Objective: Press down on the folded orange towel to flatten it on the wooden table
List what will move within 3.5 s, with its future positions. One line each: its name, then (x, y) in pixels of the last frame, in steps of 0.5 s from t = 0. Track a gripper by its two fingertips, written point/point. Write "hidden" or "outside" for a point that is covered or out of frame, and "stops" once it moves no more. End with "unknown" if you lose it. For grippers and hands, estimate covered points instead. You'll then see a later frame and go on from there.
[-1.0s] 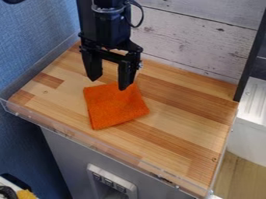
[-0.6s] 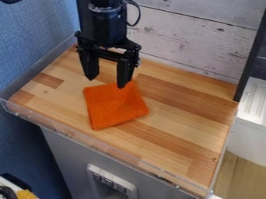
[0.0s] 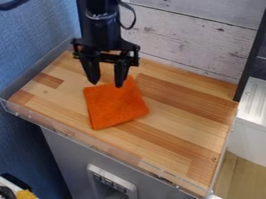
black robot gripper: (94, 84)/(119, 87) (103, 98)/(111, 98) (107, 105)/(113, 105) (109, 110)/(114, 110) (109, 115)/(115, 115) (99, 111)/(110, 111) (98, 109)/(105, 109) (99, 114)/(104, 114)

